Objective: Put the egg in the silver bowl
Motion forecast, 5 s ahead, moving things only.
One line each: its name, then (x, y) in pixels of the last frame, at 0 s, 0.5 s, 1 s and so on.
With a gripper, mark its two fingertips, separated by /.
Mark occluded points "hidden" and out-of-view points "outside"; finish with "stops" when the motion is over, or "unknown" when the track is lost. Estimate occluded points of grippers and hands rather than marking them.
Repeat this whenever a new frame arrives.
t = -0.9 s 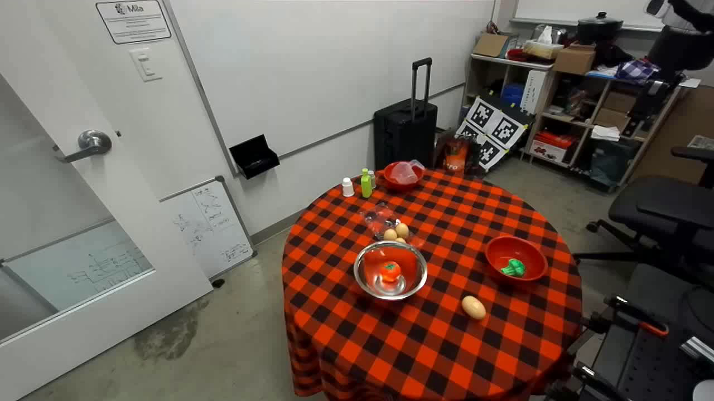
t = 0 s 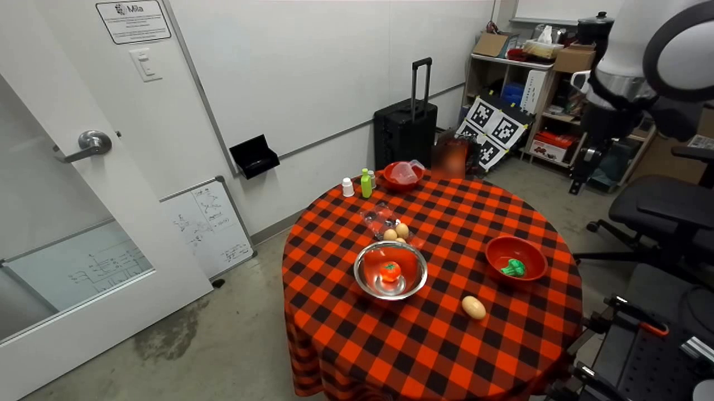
tan egg: (473, 307) (473, 307) (473, 307) (473, 307) (473, 307) (474, 307) (475, 307) (474, 306) (469, 298) (456, 287) (438, 274)
gripper: (586, 170)/(573, 191) (548, 217)/(537, 240) (520, 249)/(509, 271) (498, 275)/(487, 299) (487, 286)/(475, 308) (481, 290)/(467, 310) (481, 296)/(468, 313) (478, 303)/(470, 313) (475, 300)/(467, 310) (459, 282)/(452, 293) (439, 270)/(433, 282)

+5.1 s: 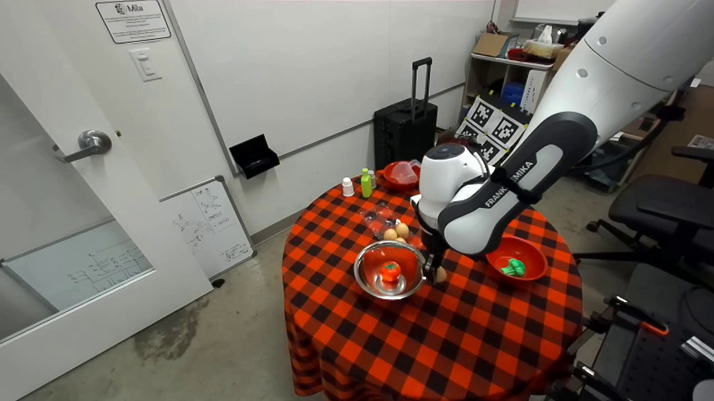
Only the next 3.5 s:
tan egg: (435, 272) (411, 267) (394, 271) (386, 275) (383, 277) stops
gripper: (436, 268)/(431, 281) (413, 261)/(408, 273) (395, 268)/(391, 281) (390, 271)/(385, 286) (388, 262)/(380, 286) (386, 257)/(377, 280) (387, 239)/(378, 262) (413, 229)/(405, 253)

